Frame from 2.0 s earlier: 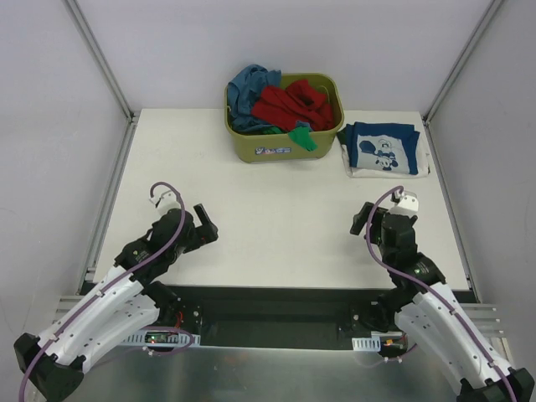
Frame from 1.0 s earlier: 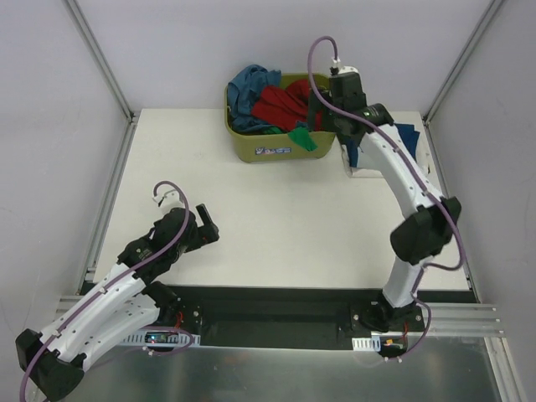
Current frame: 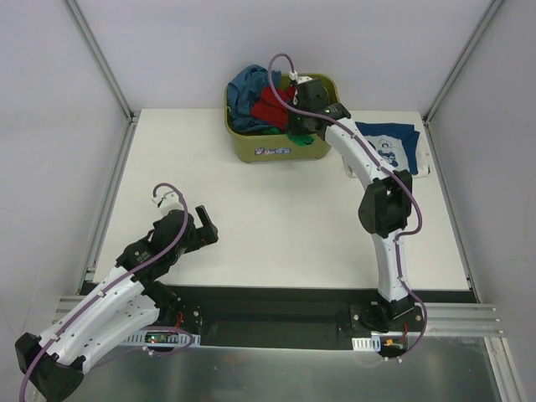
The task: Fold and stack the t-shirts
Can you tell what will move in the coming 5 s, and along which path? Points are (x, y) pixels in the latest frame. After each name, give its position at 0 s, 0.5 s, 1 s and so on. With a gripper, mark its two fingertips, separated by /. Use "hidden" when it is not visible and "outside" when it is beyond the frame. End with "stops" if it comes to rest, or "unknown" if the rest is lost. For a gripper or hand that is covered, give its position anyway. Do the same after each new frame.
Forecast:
green t-shirt: (292, 131) (290, 123) (284, 103) (281, 89) (286, 107) (292, 129) (291, 137) (290, 140) (286, 116) (278, 116) (276, 225)
blue t-shirt: (254, 98) (257, 96) (270, 88) (280, 74) (288, 93) (287, 112) stops
red t-shirt: (293, 106) (297, 108) (311, 115) (318, 121) (318, 123) hidden hidden hidden hidden hidden hidden
robot's right gripper: (290, 130)/(296, 129) (295, 111)/(295, 111) (304, 46)/(304, 46) (309, 19)/(309, 19) (313, 15)/(313, 15) (297, 88)/(319, 87) (293, 98)/(323, 92) (289, 134)/(303, 129) (297, 107)/(297, 107) (312, 73)/(312, 73) (298, 187)/(319, 186)

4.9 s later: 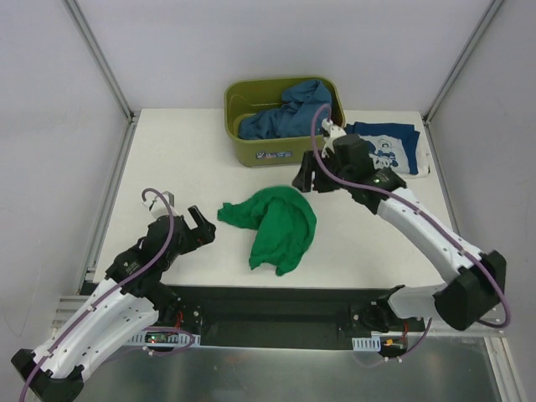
green t-shirt: (276, 225) (278, 226) (278, 226) (278, 226) (266, 233) (262, 236) (249, 232) (262, 209) (276, 211) (270, 214) (257, 200)
robot's left gripper: (187, 235)/(213, 226) (193, 242)/(219, 233) (228, 256)/(250, 252) (248, 254)/(248, 254) (224, 263)/(224, 263) (221, 271)/(221, 271) (209, 249)/(209, 249) (151, 213)/(151, 213) (128, 214)/(128, 214) (148, 191)/(148, 191) (125, 189)/(125, 189)
robot's right gripper: (294, 181)/(312, 180) (294, 219)/(321, 213) (273, 217)/(296, 205) (244, 194)/(266, 180) (212, 197)/(231, 181) (214, 195)/(227, 186) (241, 168)/(241, 168) (372, 128)/(372, 128) (417, 155)/(417, 155) (398, 150)/(398, 150) (408, 162)/(408, 162)

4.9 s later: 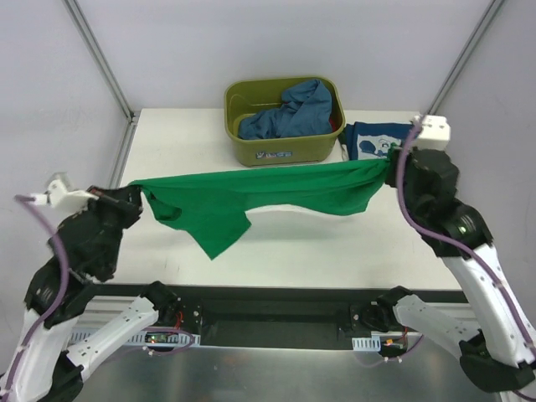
green t-shirt: (255, 197) (263, 210) (266, 229) (265, 234) (267, 231) (270, 223) (269, 217) stops
robot's left gripper: (135, 184)/(135, 184) (130, 174)/(130, 174) (157, 173)/(185, 158) (191, 246)/(214, 232) (201, 252)/(223, 238) (208, 226)/(230, 213) (197, 233)/(219, 221) (189, 269)/(202, 257) (193, 262)/(196, 259) (194, 255)/(194, 255) (194, 254)/(194, 254)
robot's right gripper: (397, 156)/(397, 156) (413, 161)/(413, 161) (360, 172)/(390, 174) (331, 226)/(358, 231) (312, 233)/(337, 240) (316, 214)/(341, 222) (326, 220)/(351, 227) (335, 229)/(360, 236) (341, 233)/(368, 242) (351, 240)/(375, 252) (352, 253)/(366, 260)

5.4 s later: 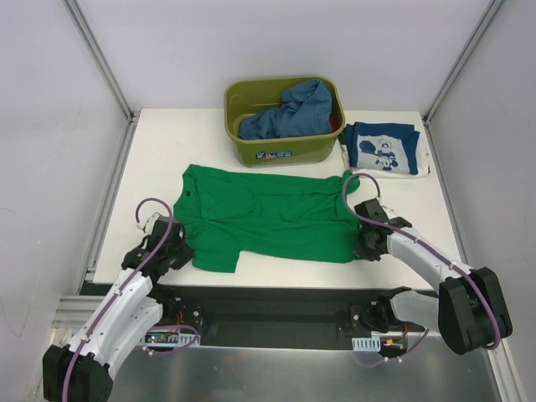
green t-shirt: (267, 217) (268, 207) (264, 226) (259, 265) (275, 243) (279, 240) (278, 243) (278, 249) stops
robot's left gripper: (193, 254)/(193, 254) (184, 209)/(184, 209) (88, 179)/(88, 179) (65, 158)/(65, 158) (201, 138)/(201, 138) (215, 170)/(215, 170) (205, 184)/(205, 184) (204, 209)/(204, 209) (207, 227)/(207, 227) (198, 253)/(211, 244) (200, 230)/(225, 217)
robot's right gripper: (358, 254)/(360, 256) (367, 215)/(367, 215) (451, 192)/(451, 192) (502, 211)/(502, 211) (381, 180)/(381, 180) (363, 185)/(363, 185) (369, 184)/(369, 184) (375, 191)/(375, 191) (378, 193)/(378, 193) (372, 213)/(390, 217) (345, 203)/(372, 209)

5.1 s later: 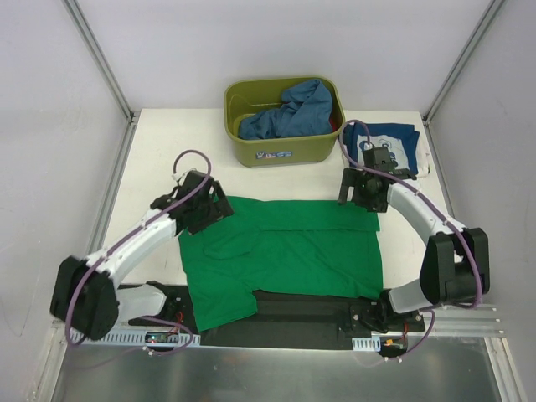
green t-shirt: (278, 253) (275, 242) (269, 232) (262, 224) stops
robot's left gripper: (205, 225)/(230, 212) (209, 220)/(232, 207) (198, 201)/(217, 184) (189, 200)/(209, 184) (183, 253)/(204, 235) (193, 293)/(213, 281) (193, 285)/(205, 276) (199, 281)/(205, 277) (203, 271)/(210, 266) (202, 256)/(214, 250) (195, 275)/(204, 269)
robot's right gripper: (340, 203)/(367, 209) (329, 206)/(354, 211) (322, 190)/(346, 195) (323, 183)/(347, 187) (325, 210)/(351, 213) (325, 213)/(352, 216) (326, 213)/(352, 216) (327, 213)/(353, 216) (332, 217)/(359, 220) (334, 221)/(362, 225) (335, 222)/(362, 225)

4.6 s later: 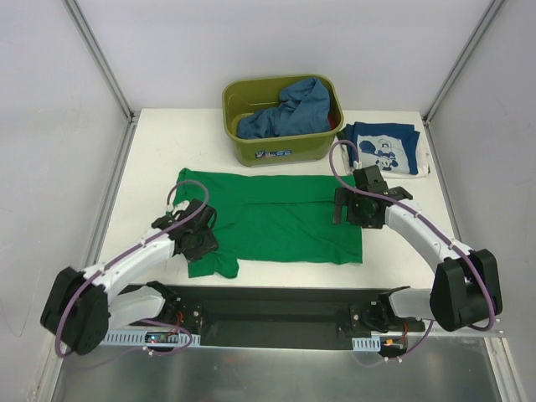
green t-shirt: (263, 220) (262, 221) (262, 221) (262, 221) (262, 222) (265, 223) (266, 220) (268, 209) stops
robot's left gripper: (201, 256)/(213, 249) (194, 277)/(203, 270) (197, 273)/(197, 273) (198, 273)/(198, 273) (194, 275)/(194, 275) (192, 274)/(192, 274) (203, 242)/(203, 242) (202, 202)/(202, 202) (191, 192)/(211, 181) (203, 217)/(226, 202) (218, 211)/(239, 196)
robot's right gripper: (335, 221)/(362, 225) (335, 222)/(362, 225) (338, 231)/(365, 235) (342, 251)/(369, 260) (350, 260)/(359, 264) (358, 264)/(359, 264) (355, 239)/(356, 239) (357, 211)/(358, 211) (345, 199)/(370, 206) (325, 207)/(350, 212) (309, 216)/(333, 221)

